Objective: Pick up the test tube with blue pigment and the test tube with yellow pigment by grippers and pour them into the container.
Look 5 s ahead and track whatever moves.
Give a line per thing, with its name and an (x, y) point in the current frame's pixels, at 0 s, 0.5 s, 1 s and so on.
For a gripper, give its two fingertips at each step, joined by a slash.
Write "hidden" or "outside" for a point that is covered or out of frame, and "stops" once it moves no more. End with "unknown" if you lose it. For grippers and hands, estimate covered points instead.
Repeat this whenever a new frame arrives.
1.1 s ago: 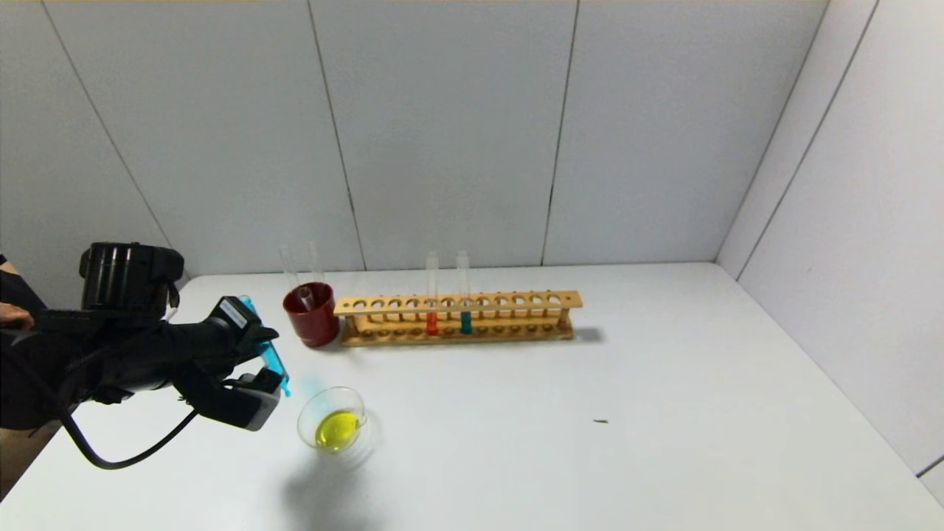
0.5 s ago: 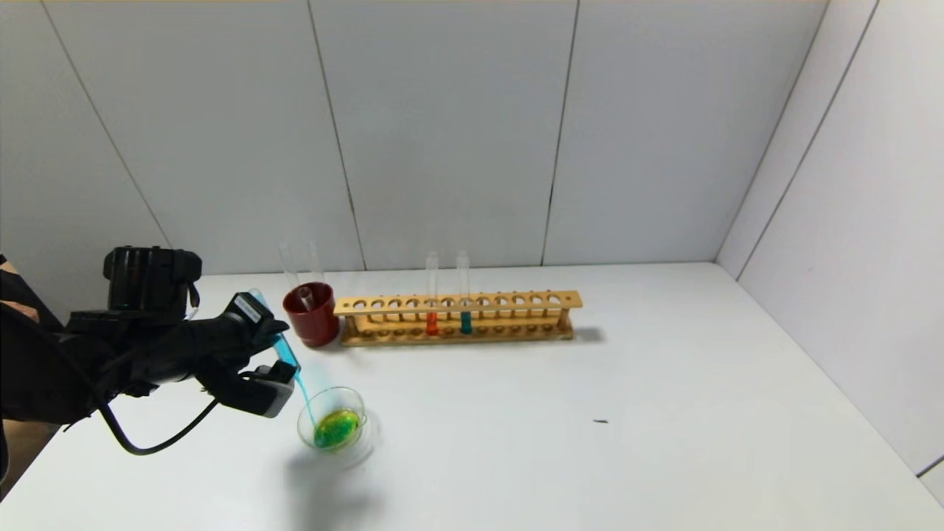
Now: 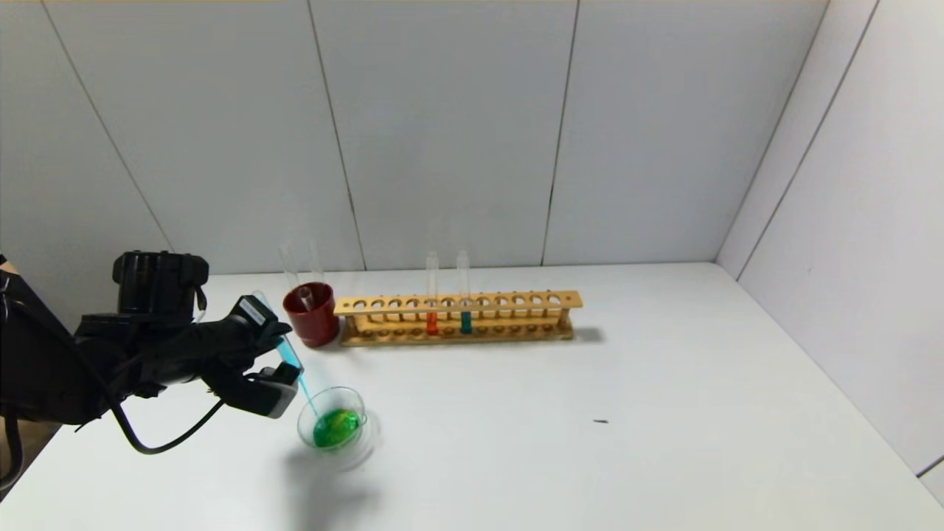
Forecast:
test tube with blue pigment: (280, 333) (283, 331) (280, 329) (289, 329) (284, 323) (277, 319) (264, 307) (252, 286) (250, 252) (266, 246) (280, 258)
robot's left gripper: (287, 327)/(282, 335) (289, 325)/(283, 332) (288, 323)/(282, 330) (297, 320)/(291, 327) (289, 318)/(281, 324) (291, 316)/(284, 323) (268, 299)/(268, 309) (263, 268)/(271, 276) (239, 234)/(249, 235) (263, 242)/(273, 243) (277, 253)/(286, 253)

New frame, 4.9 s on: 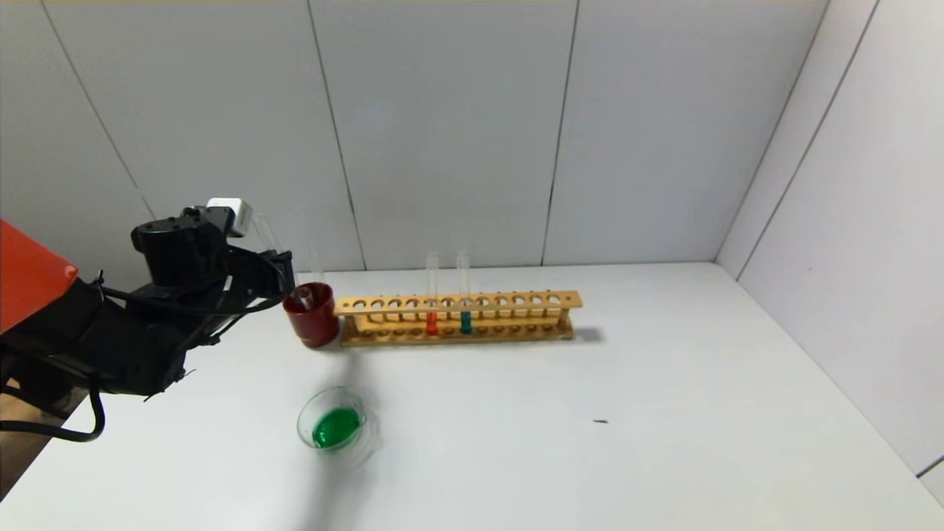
test tube with blue pigment: (279, 257) (282, 263) (285, 269) (289, 277) (292, 286) stops
robot's left gripper: (275, 251)/(284, 251) (278, 256)/(287, 256) (282, 262)/(291, 262) (287, 265)/(295, 265) (285, 269)/(301, 268) (267, 264)/(318, 262) (248, 217)/(308, 214) (131, 109)/(220, 105) outside outside outside

